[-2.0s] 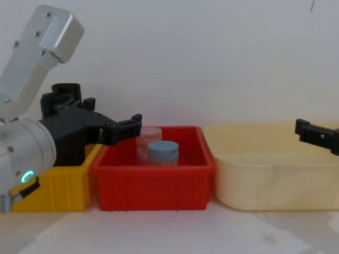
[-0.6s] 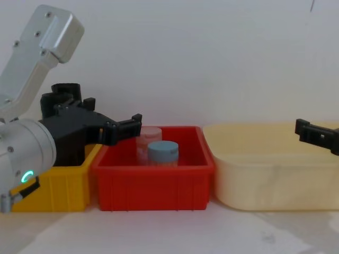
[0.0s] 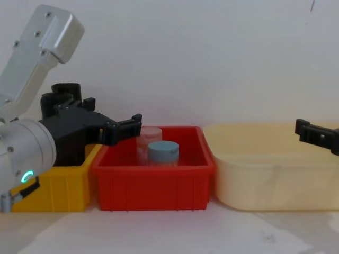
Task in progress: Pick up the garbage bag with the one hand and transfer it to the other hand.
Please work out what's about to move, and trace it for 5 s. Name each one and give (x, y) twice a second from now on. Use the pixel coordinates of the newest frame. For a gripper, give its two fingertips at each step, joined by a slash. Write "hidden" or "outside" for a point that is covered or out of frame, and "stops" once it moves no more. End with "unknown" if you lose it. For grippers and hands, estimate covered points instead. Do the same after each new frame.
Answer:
left gripper: (139, 125)/(91, 105) (139, 114)/(91, 97) (99, 80)/(49, 67) (47, 67)/(8, 64) (31, 72)/(0, 71) (38, 84)/(2, 83) (43, 104)/(14, 97) (61, 108)/(33, 98) (71, 109)/(43, 99) (77, 111)/(50, 100) (83, 112)/(55, 101)
right gripper: (298, 129)/(338, 122) (287, 122)/(335, 116) (240, 88)/(283, 86) (195, 73)/(230, 72) (168, 74)/(201, 72) (159, 79)/(192, 76) (155, 81)/(187, 78) (150, 84)/(183, 81) (151, 86)/(184, 83) (154, 87)/(187, 85) (156, 88)/(189, 86)

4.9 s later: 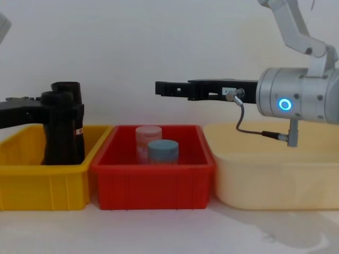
right gripper: (156, 88)/(189, 86) (155, 88)/(188, 86) (154, 89)/(187, 87) (153, 95)/(184, 92) (151, 100)/(181, 97) (149, 110)/(178, 105) (147, 127)/(175, 118) (145, 143)/(172, 130) (144, 150)/(170, 137) (146, 151)/(167, 139) (147, 150)/(165, 141)

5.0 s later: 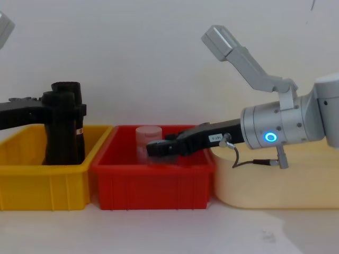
black garbage bag roll: (60, 140) (57, 139) (56, 139) (56, 139) (55, 139) (53, 122) (61, 72) (94, 28) (141, 16) (200, 28) (246, 40)
blue-lidded toothpick jar: (163, 166) (163, 166) (163, 166) (163, 166) (163, 166) (164, 151) (182, 104) (229, 68) (281, 67) (310, 77) (311, 138)
left gripper: (85, 111)/(58, 101) (76, 110)/(66, 104) (75, 110)/(67, 105) (74, 109)/(67, 105) (73, 109)/(66, 104) (71, 93)/(64, 89) (77, 39)/(70, 37) (106, 4)/(99, 3) (153, 0)/(145, 0) (214, 0)/(206, 0) (264, 0)/(256, 0)
right gripper: (147, 150)/(165, 141) (147, 150)/(165, 141) (147, 150)/(165, 141) (147, 150)/(165, 141) (147, 151)/(165, 141) (148, 134)/(167, 124) (168, 85)/(188, 76) (217, 48)/(239, 38) (271, 46)/(294, 38) (301, 56)/(324, 50) (313, 65)/(337, 59)

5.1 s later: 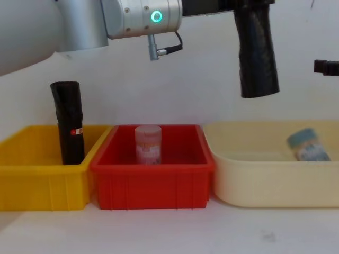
black garbage bag roll: (255, 42) (261, 44) (267, 46) (273, 48) (273, 48) (272, 48) (271, 48) (272, 48) (272, 48) (272, 48) (267, 47)
blue-lidded toothpick jar: (310, 152) (303, 153) (295, 153) (288, 154) stops
left gripper: (273, 0)/(265, 0) (280, 1)/(271, 0) (286, 1)/(277, 0) (293, 2)/(283, 0) stops
right gripper: (315, 66)/(338, 61) (303, 61)/(328, 57) (292, 56)/(318, 53) (281, 51)/(307, 50) (281, 55)/(297, 53) (274, 51)/(297, 48) (267, 47)/(298, 43) (261, 43)/(291, 41) (246, 47)/(275, 43) (238, 52)/(266, 47) (239, 53)/(256, 50)

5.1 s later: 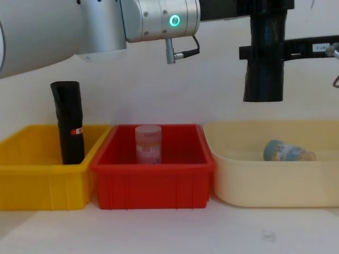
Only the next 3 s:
black garbage bag roll: (266, 47) (266, 47) (283, 46) (299, 45) (307, 66) (294, 141) (284, 148)
left gripper: (293, 2)/(284, 0) (294, 2)/(284, 0) (298, 1)/(279, 1) (303, 0)/(275, 3) (306, 0)/(272, 4) stops
right gripper: (239, 53)/(254, 51) (238, 53)/(253, 51) (256, 53)/(270, 51) (273, 52)/(287, 50) (283, 50)/(300, 48) (280, 48)/(309, 46) (278, 48)/(313, 44)

